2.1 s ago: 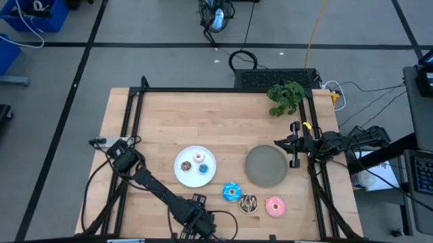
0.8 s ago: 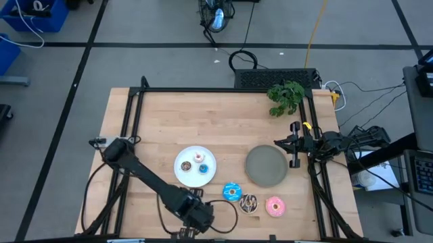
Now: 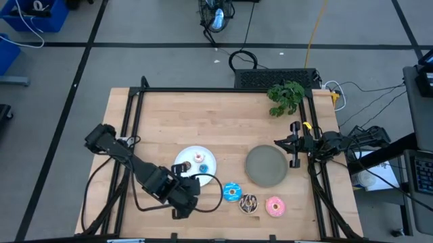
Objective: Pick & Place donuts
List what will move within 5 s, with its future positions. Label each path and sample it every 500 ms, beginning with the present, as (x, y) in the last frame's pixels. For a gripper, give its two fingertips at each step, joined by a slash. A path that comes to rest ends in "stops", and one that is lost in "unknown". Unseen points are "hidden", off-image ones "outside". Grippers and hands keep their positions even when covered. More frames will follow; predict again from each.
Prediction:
robot's left gripper: (191, 189)/(191, 196) (195, 179)/(196, 185) (190, 170)/(191, 176) (192, 171)/(193, 176) (193, 175)/(194, 181) (194, 171)/(194, 184) (193, 174)/(193, 188) (192, 175)/(192, 177) (188, 151)/(188, 151) (176, 141)/(176, 141) (176, 145)/(176, 146)

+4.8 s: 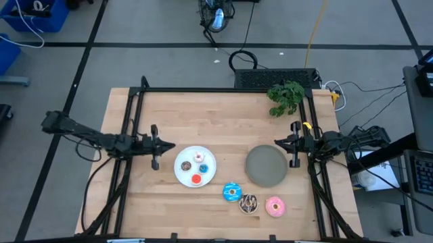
robot's right gripper: (275, 141)/(275, 141) (274, 139)/(274, 139) (265, 143)/(265, 143) (272, 183)/(272, 183) (273, 200)/(273, 200) (276, 197)/(277, 196) (277, 201)/(280, 192) (279, 204)/(282, 194) (278, 205)/(280, 194) (274, 207)/(276, 196) (275, 208)/(277, 197)

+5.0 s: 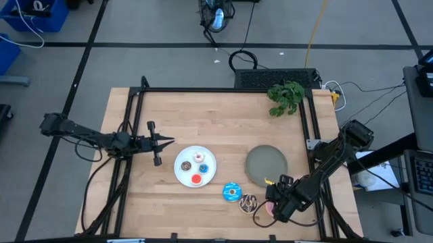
large pink donut: (275, 207) (275, 207) (275, 205) hidden hidden hidden hidden (262, 157) stops
robot's right gripper: (275, 208)/(277, 197) (275, 207)/(277, 196) (275, 204)/(276, 199) (272, 209)/(272, 208) (272, 204)/(272, 202) (265, 197)/(265, 196) (260, 165)/(261, 164) (261, 156)/(261, 155) stops

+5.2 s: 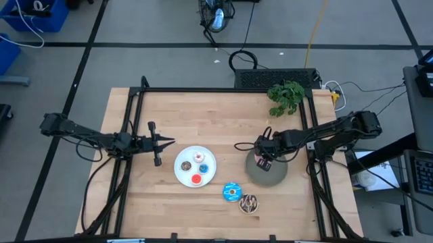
robot's right gripper: (262, 154)/(262, 153) (261, 156)/(263, 152) (260, 158)/(264, 150) (259, 160)/(262, 151) (252, 183)/(253, 176) (240, 203)/(240, 202) (243, 204)/(243, 204) (245, 204)/(245, 204) (241, 201)/(241, 201) (252, 216)/(252, 214) (251, 217)/(248, 205)

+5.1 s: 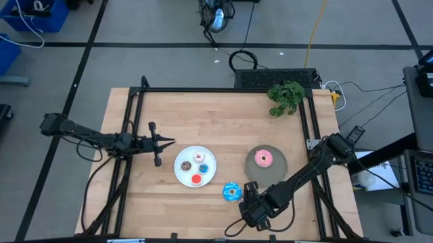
large chocolate striped donut: (248, 203) (249, 202) (250, 201) (256, 195) (271, 179) (272, 180) (276, 175) (281, 167) hidden hidden hidden
robot's right gripper: (250, 216)/(247, 204) (252, 217)/(249, 207) (250, 210)/(250, 205) (254, 199)/(254, 197) (275, 180)/(275, 179) (274, 183)/(274, 182) (275, 177)/(275, 177) (279, 168)/(279, 167) (281, 171)/(281, 171) (276, 176)/(277, 176) (275, 180)/(276, 176)

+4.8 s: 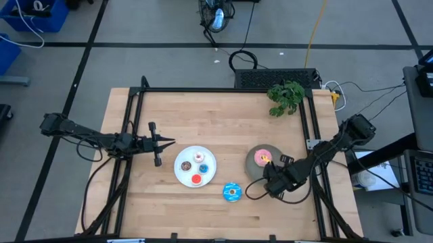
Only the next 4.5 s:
robot's right gripper: (275, 178)/(275, 177) (272, 184)/(275, 174) (258, 178)/(261, 170) (245, 186)/(245, 185) (243, 186)/(243, 186) (242, 185)/(242, 185) (242, 185)/(242, 185) (233, 183)/(233, 183) (228, 187)/(228, 185) (230, 193)/(228, 180)

